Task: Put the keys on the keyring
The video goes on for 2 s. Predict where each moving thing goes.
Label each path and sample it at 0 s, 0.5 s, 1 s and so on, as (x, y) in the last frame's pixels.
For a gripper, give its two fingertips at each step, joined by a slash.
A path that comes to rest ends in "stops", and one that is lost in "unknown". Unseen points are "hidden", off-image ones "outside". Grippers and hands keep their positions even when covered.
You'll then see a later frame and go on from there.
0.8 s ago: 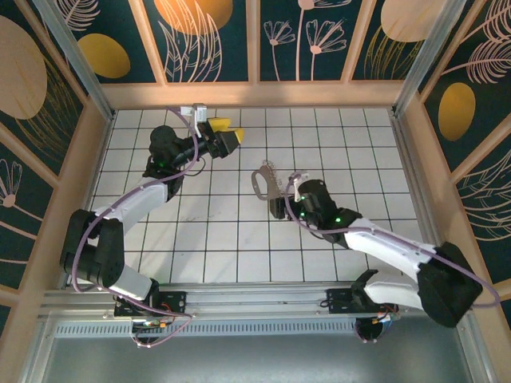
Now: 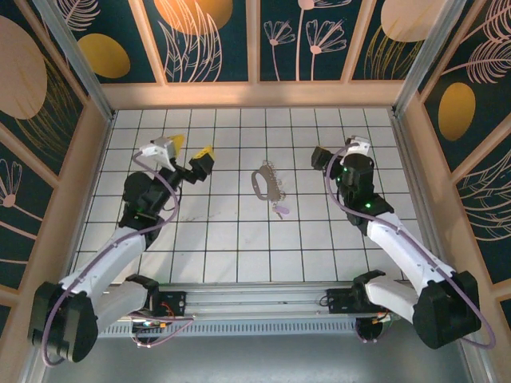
robot's left gripper: (184, 136)/(209, 146) (146, 167)/(178, 165) (134, 183)/(164, 177) (136, 178)/(166, 175) (139, 173)/(168, 170)
robot's right gripper: (322, 148)/(350, 155) (341, 148)/(368, 158) (359, 158)/(386, 170) (358, 174)/(385, 184) (350, 173)/(377, 179)

